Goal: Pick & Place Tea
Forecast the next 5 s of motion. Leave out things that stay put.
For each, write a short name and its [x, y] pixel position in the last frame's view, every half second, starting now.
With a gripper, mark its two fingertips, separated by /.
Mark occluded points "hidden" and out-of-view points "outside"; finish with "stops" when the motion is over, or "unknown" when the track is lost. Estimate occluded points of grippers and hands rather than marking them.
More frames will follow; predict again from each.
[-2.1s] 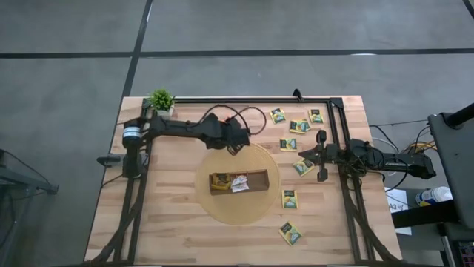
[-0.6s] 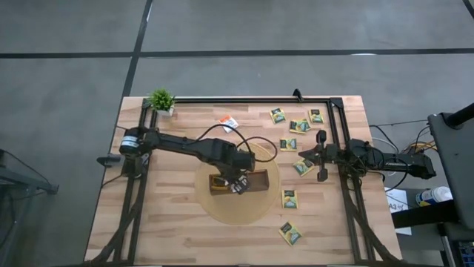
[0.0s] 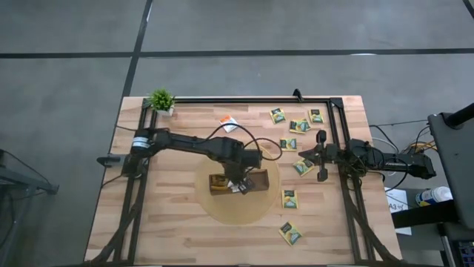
robot's left gripper: [240, 180]/[240, 180] [245, 179]/[245, 179] [240, 181]/[240, 181] [237, 182]/[240, 187] [234, 174]/[241, 185] [230, 186]/[237, 197] [234, 186]/[242, 197] [238, 179]/[245, 192] [244, 195]/[248, 209] [242, 181]/[248, 194] [244, 174]/[249, 187]

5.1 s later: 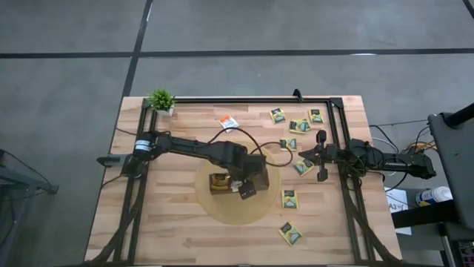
robot's left gripper: [244, 173]/[249, 186] [243, 182]/[245, 199] [254, 182]/[258, 199] [246, 168]/[253, 183] [232, 162]/[238, 177] [233, 168]/[238, 180] [240, 174]/[240, 174] [239, 175]/[239, 175] [241, 173]/[241, 173] [245, 171]/[245, 171] [238, 172]/[239, 173]

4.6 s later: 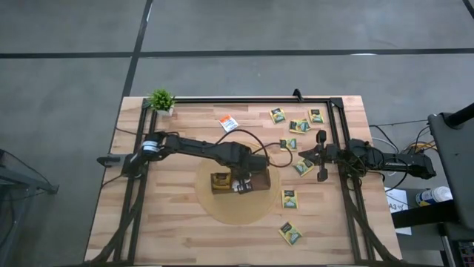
orange and white tea packet: [229, 123] [229, 123] [229, 123] [229, 123] hidden [229, 123] [227, 124] [224, 126] [221, 132] hidden [231, 169]
robot's left gripper: [245, 172]/[245, 172] [238, 172]/[239, 174] [239, 170]/[241, 178] [239, 155]/[241, 163] [240, 127]/[242, 134] [235, 117]/[239, 123] [231, 121]/[234, 126] [226, 128]/[226, 129] [226, 135]/[226, 135] [231, 158]/[231, 158] [234, 167]/[234, 167]

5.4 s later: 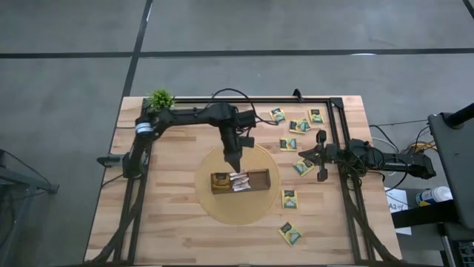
orange and white tea packet: [238, 174] [240, 172] [241, 175] [241, 175] [241, 171] [247, 169] [245, 169] [243, 169] [241, 169] [239, 169] [237, 169]
robot's left gripper: [238, 170]/[238, 170] [241, 164]/[241, 164] [242, 174]/[242, 174] [242, 175]/[242, 175] [241, 169]/[241, 169] [246, 166]/[246, 166] [244, 172]/[244, 172] [243, 168]/[243, 168] [241, 162]/[241, 162] [240, 161]/[240, 161] [236, 162]/[236, 162]

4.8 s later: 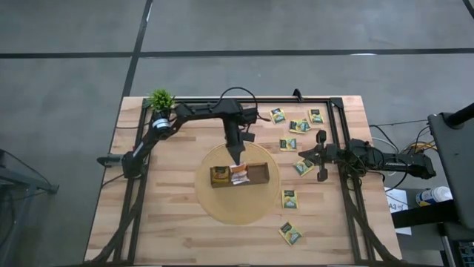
robot's left gripper: [238, 163]/[238, 163] [236, 162]/[237, 163] [241, 160]/[242, 163] [235, 145]/[237, 151] [236, 143]/[238, 150] [241, 139]/[241, 146] [240, 144]/[240, 151] [239, 141]/[239, 141] [240, 144]/[240, 144] [239, 164]/[239, 164] [235, 166]/[235, 166]

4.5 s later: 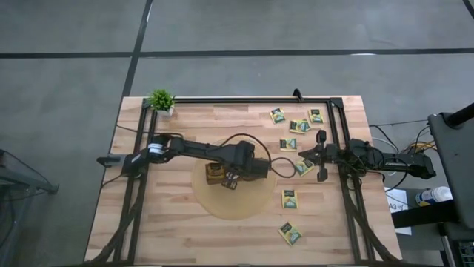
robot's left gripper: [239, 164]/[239, 164] [235, 166]/[235, 166] [237, 174]/[237, 174] [237, 170]/[236, 172] [237, 161]/[234, 170] [236, 137]/[234, 146] [237, 157]/[235, 166] [238, 161]/[237, 170] [239, 147]/[238, 157] [248, 130]/[248, 140] [254, 118]/[256, 127]

